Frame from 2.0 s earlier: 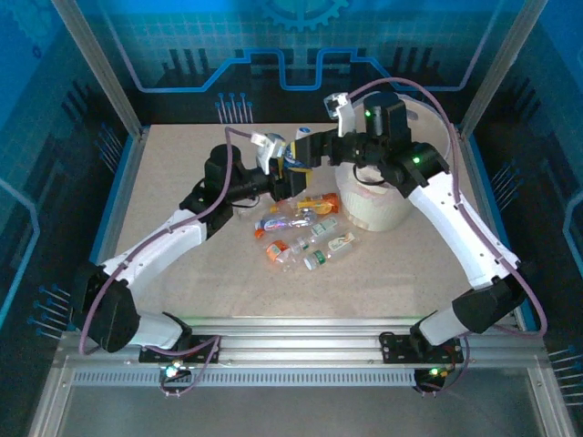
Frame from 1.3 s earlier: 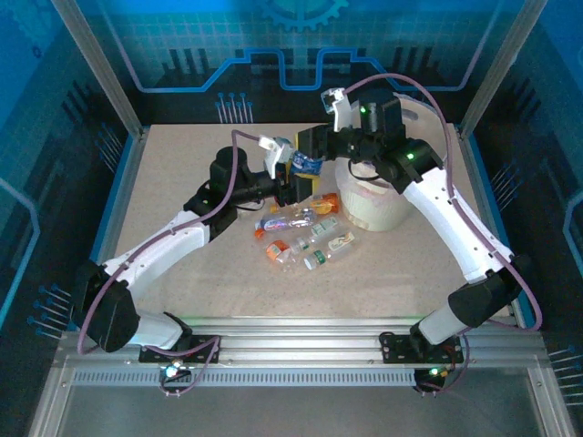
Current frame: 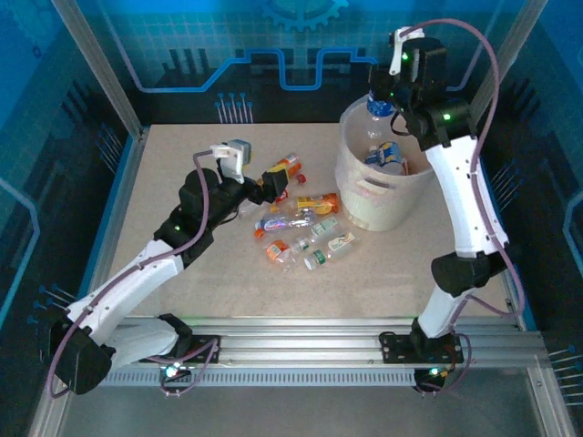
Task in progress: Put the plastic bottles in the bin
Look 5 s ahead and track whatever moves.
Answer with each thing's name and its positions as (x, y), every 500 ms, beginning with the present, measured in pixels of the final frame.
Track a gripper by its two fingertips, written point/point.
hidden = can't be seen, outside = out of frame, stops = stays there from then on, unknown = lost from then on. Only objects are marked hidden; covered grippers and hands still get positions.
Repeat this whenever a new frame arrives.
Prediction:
clear bottle with blue label: (379, 115) (369, 132) (365, 144) (366, 153) stops
clear bottle with orange cap and label: (277, 250) (277, 250) (277, 250) (277, 250) (277, 250) (277, 250) (277, 250) (277, 251) (276, 251) (268, 256) (258, 260)
robot's left gripper: (253, 154)/(284, 165) (246, 155)/(278, 164) (245, 158)/(278, 166) (244, 161)/(277, 169) (236, 173)/(268, 175) (233, 200)/(263, 194) (248, 251)/(277, 241) (257, 259)/(286, 250) (258, 260)/(287, 251) (252, 265)/(279, 255) (249, 266)/(268, 259)
robot's right gripper: (379, 71)/(390, 71) (366, 99)/(377, 99) (364, 126)/(373, 128) (364, 131)/(381, 138) (363, 126)/(394, 136) (371, 126)/(405, 135) (385, 153)/(424, 159) (387, 158)/(426, 163) (386, 157)/(424, 163) (382, 157)/(420, 162) (372, 156)/(410, 159)

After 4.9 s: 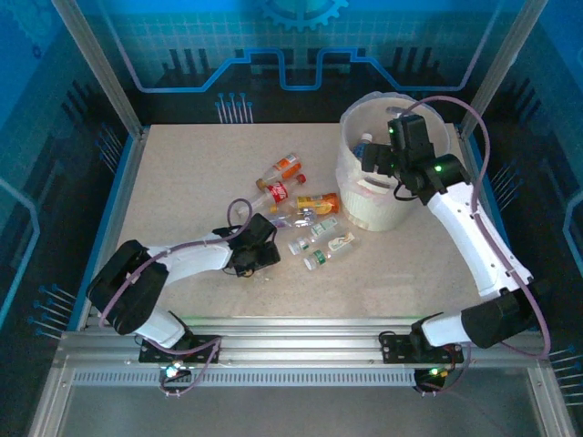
clear bottle with orange cap and label: (260, 259) (250, 262) (253, 223) (290, 188) (311, 179) (315, 179) (318, 177) (361, 137) (375, 132) (370, 143) (369, 149)
robot's left gripper: (249, 266)/(271, 258) (243, 267)/(259, 262) (245, 221)/(261, 221) (296, 187)/(309, 196) (316, 178)/(325, 188) (320, 182)/(328, 193) (313, 175)/(329, 197) (285, 171)/(307, 193) (265, 172)/(293, 188) (255, 173)/(284, 185) (253, 174)/(282, 186)
robot's right gripper: (372, 155)/(410, 159) (375, 157)/(414, 161) (370, 157)/(407, 159) (332, 161)/(361, 156) (312, 162)/(331, 155) (305, 155)/(317, 150) (309, 150)/(317, 147) (361, 92)/(371, 91) (381, 93)/(391, 93) (371, 112)/(380, 113) (371, 123)/(379, 126)

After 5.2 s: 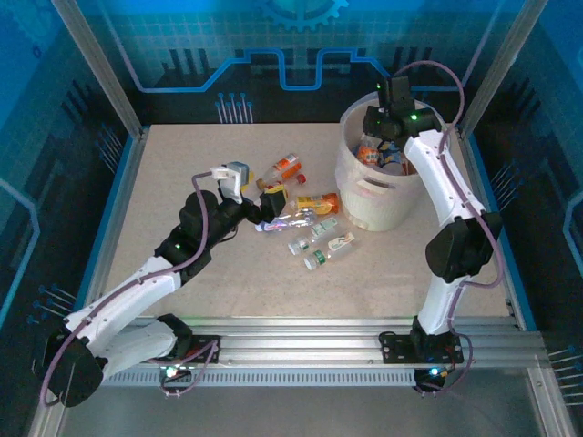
clear bottle with blue label: (362, 151) (362, 146) (363, 144) (365, 141) stops
clear bottle with purple label: (286, 222) (286, 222) (286, 222) (286, 222) (286, 222) (286, 222) (286, 222) (286, 222) (287, 223) (288, 222) (291, 206)
orange-label bottle with yellow cap: (281, 170) (281, 170) (281, 170) (281, 170) (281, 170) (280, 170) (279, 169) (277, 167) (273, 163) (269, 159) (264, 154)
robot's left gripper: (253, 175)/(282, 186) (252, 176)/(282, 187) (254, 183)/(283, 193) (260, 195)/(288, 210) (266, 197)/(286, 218) (272, 201)/(288, 222) (280, 205)/(295, 226) (280, 209)/(294, 229) (276, 215)/(289, 233) (276, 220)/(286, 234) (278, 221)/(285, 231)
robot's right gripper: (371, 124)/(380, 126) (369, 136)/(385, 140) (366, 133)/(400, 140) (376, 140)/(414, 147) (391, 160)/(428, 171) stops

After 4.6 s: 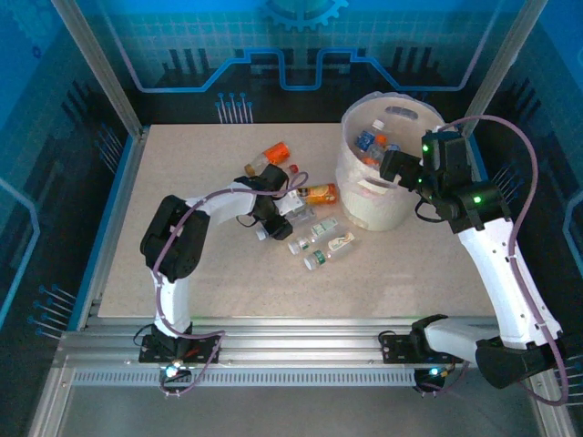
clear bottle with purple label: (288, 222) (291, 202) (283, 179) (263, 158) (262, 141) (274, 114) (312, 119) (332, 131) (351, 120) (370, 108) (390, 96)
orange-label bottle with yellow cap: (269, 158) (263, 153) (256, 146) (248, 139) (245, 136) hidden hidden (238, 130) stops
robot's left gripper: (276, 221)/(285, 234) (279, 218)/(286, 228) (268, 179)/(278, 188) (247, 163)/(259, 169) (245, 154)/(258, 159) (267, 126)/(280, 130) (305, 129)/(316, 136) (326, 142)/(334, 151) (328, 147)/(336, 157) (309, 140)/(330, 165) (281, 138)/(309, 161)
robot's right gripper: (392, 162)/(429, 175) (392, 162)/(429, 175) (392, 162)/(429, 175) (393, 162)/(430, 174) (393, 161)/(430, 174) (385, 156)/(422, 167) (353, 124)/(383, 126) (323, 119)/(349, 119) (319, 121)/(336, 121) (338, 107)/(353, 107) (386, 76)/(405, 78)

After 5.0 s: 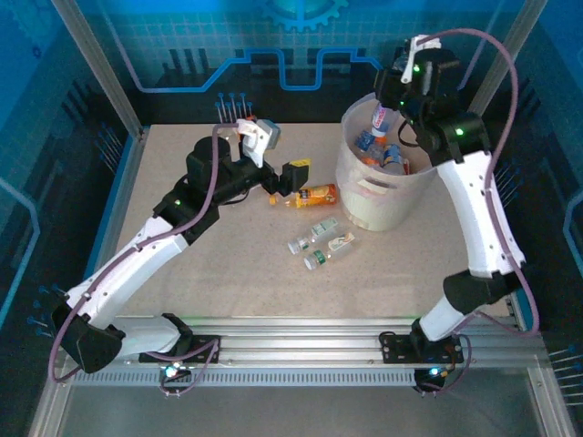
clear bottle with purple label: (390, 96) (383, 122) (376, 146) (382, 150) (383, 156) (383, 159) (383, 161) (385, 164) stops
robot's left gripper: (280, 138)/(309, 161) (268, 136)/(300, 155) (261, 134)/(293, 152) (249, 131)/(281, 144) (236, 127)/(269, 136) (232, 127)/(265, 134) (219, 120)/(251, 123) (201, 116)/(231, 122) (200, 121)/(226, 124) (199, 128)/(221, 123) (207, 130)/(227, 122)
robot's right gripper: (386, 76)/(405, 78) (370, 108)/(386, 112) (368, 131)/(390, 140) (382, 127)/(415, 140) (386, 135)/(414, 144) (384, 152)/(400, 155) (380, 157)/(399, 159) (383, 144)/(422, 149) (404, 158)/(444, 168) (416, 160)/(456, 175) (414, 160)/(454, 175)

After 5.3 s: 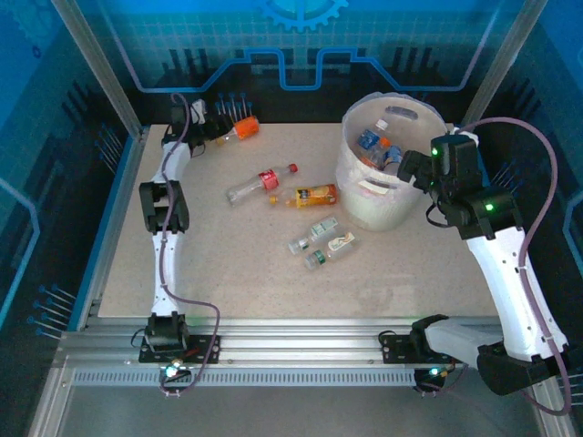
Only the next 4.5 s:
orange-label bottle with yellow cap: (238, 130) (242, 130) (244, 132) (245, 132) (245, 132) (243, 131) (239, 130) (288, 112) (337, 95) (375, 95)
robot's left gripper: (211, 132)/(230, 123) (221, 136)/(239, 127) (229, 144)/(249, 141) (232, 146)/(248, 147) (235, 145)/(245, 146) (234, 147)/(244, 148) (228, 146)/(239, 146) (235, 124)/(247, 123) (302, 105)/(313, 107) (359, 118)/(368, 122)
robot's right gripper: (413, 162)/(453, 176) (416, 162)/(456, 177) (416, 164)/(456, 179) (417, 164)/(457, 179) (419, 162)/(459, 178) (419, 162)/(458, 178) (416, 164)/(455, 179) (400, 160)/(438, 172) (395, 150)/(434, 160) (429, 156)/(470, 171)

